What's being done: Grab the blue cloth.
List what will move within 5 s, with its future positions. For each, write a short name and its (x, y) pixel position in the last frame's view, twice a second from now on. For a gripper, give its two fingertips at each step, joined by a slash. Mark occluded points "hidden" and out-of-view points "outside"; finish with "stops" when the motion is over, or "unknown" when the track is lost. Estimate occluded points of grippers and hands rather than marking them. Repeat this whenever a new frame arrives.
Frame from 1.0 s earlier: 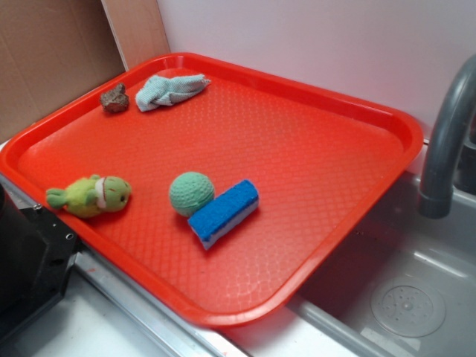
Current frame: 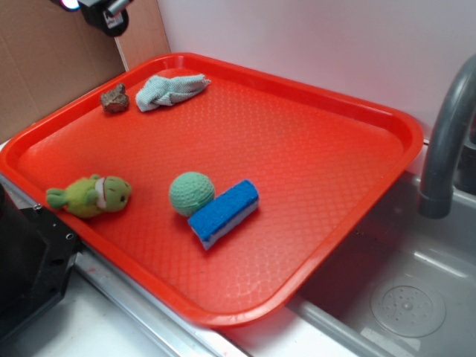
light blue cloth: (170, 91) (170, 91) (170, 91) (170, 91) (171, 90) (167, 87) (145, 74) (129, 62) (132, 77) (104, 55) (103, 36)
black robot gripper: (116, 32)/(73, 7) (123, 34)/(82, 7) (148, 62)/(124, 32) (156, 84)/(141, 57) (165, 102)/(156, 80) (169, 108)/(162, 93) (150, 89)/(144, 77) (150, 73)/(137, 63) (160, 80)/(143, 70) (138, 53)/(119, 45) (135, 33)/(117, 25)

